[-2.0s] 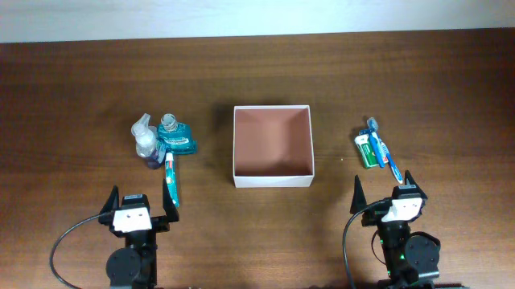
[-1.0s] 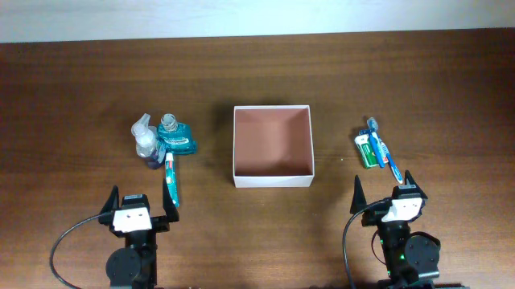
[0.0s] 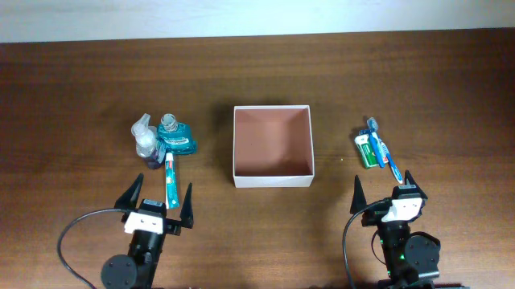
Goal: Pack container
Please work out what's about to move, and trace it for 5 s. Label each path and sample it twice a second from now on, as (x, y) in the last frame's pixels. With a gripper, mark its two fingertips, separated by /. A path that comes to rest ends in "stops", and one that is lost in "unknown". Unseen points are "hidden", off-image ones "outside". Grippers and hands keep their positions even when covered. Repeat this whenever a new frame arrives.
teal mouthwash bottle: (175, 136) (175, 136) (175, 136) (175, 136) (175, 136) (175, 136) (175, 136) (175, 136) (175, 136) (175, 133) (175, 125)
robot's left gripper: (144, 174)/(189, 184) (133, 130)/(181, 144) (174, 121)/(208, 138) (154, 122)/(186, 126) (159, 118)/(189, 119) (159, 120)/(190, 121) (159, 120)/(188, 121) (156, 122)/(195, 124) (164, 118)/(188, 119) (167, 114)/(179, 115) (163, 105)/(175, 105)

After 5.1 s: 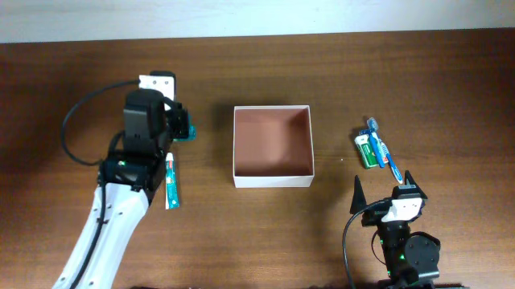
teal mouthwash bottle: (175, 124) (200, 96) (222, 104) (244, 112) (253, 114) (251, 114) stops
robot's left gripper: (163, 99)/(176, 100) (181, 70)/(194, 69) (240, 76)/(253, 76) (245, 84)/(257, 84) (246, 87)/(258, 88) (247, 84)/(258, 85) (243, 89)/(255, 89) (237, 84)/(258, 85) (197, 85)/(237, 90) (119, 123)/(164, 119) (122, 127)/(161, 124)

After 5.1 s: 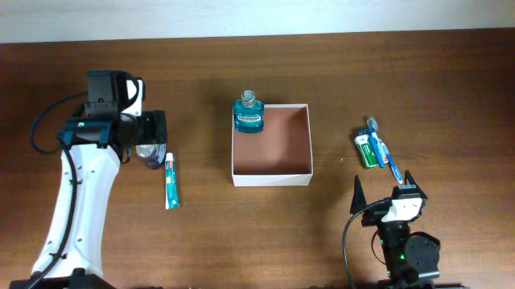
clear pump bottle with purple liquid: (148, 144) (148, 144) (148, 144) (147, 145) (149, 148) (165, 138) (209, 127) (249, 132) (247, 132) hidden hidden
robot's left gripper: (124, 127)/(162, 126) (129, 129)/(163, 129) (134, 131)/(161, 131) (137, 129)/(149, 128) (140, 128)/(149, 128) (141, 110)/(151, 110) (209, 104)/(218, 106) (244, 105)/(252, 107) (243, 109)/(251, 110) stops

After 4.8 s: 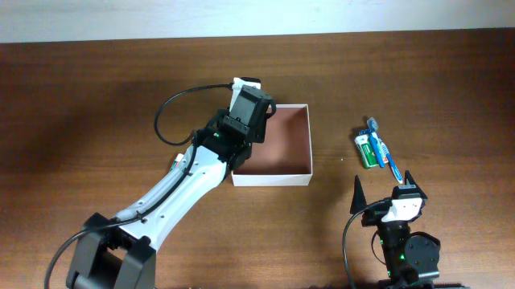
teal toothpaste tube: (169, 181) (169, 181) hidden (169, 181) (169, 181) (169, 181) (169, 181) (171, 181) (174, 184) (179, 181) (191, 151)
robot's left gripper: (242, 112)/(250, 113) (235, 108)/(256, 110) (207, 102)/(234, 103) (155, 123)/(194, 121) (151, 149)/(186, 148) (168, 165)/(199, 167) (169, 169)/(198, 170) (172, 173)/(194, 174) (178, 173)/(189, 174) (181, 172)/(185, 173) (194, 141)/(197, 141)

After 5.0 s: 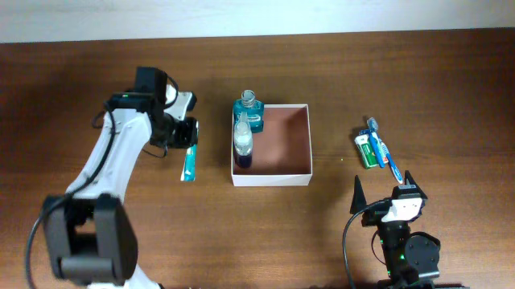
teal toothpaste tube: (191, 151) (209, 126) (262, 120) (288, 133) (288, 136) (283, 145) stops
robot's left gripper: (194, 141)/(197, 141) (211, 110)/(214, 111) (280, 104)/(283, 105) (291, 113)/(294, 114) (283, 113)/(299, 117) (236, 98)/(254, 101) (134, 104)/(180, 97) (126, 107)/(172, 98) stops
robot's right gripper: (357, 178)/(400, 174) (357, 178)/(400, 174) (357, 178)/(400, 174) (357, 178)/(400, 174) (357, 178)/(400, 174) (357, 178)/(400, 174) (357, 178)/(400, 174) (357, 178)/(400, 174) (350, 181)/(391, 174) (370, 176)/(420, 166) (351, 164)/(392, 153)

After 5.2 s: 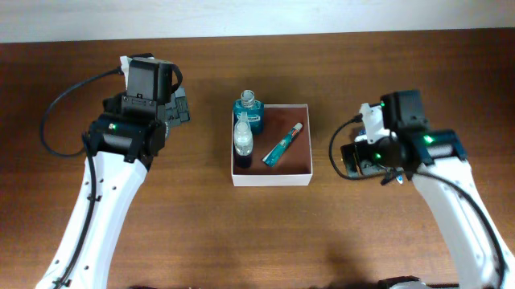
blue razor: (374, 147) (374, 147) (374, 147) (373, 147) (373, 147) (359, 140) (330, 130) (284, 128) (261, 151) stops
robot's right gripper: (345, 159)/(380, 149) (371, 153)/(390, 150) (378, 149)/(393, 148) (371, 154)/(381, 152) (374, 153)/(377, 152) (374, 148)/(374, 148) (325, 138)/(325, 138) (285, 131)/(288, 130) (299, 133)/(315, 130) (349, 135)/(384, 137) (348, 149)/(382, 148)

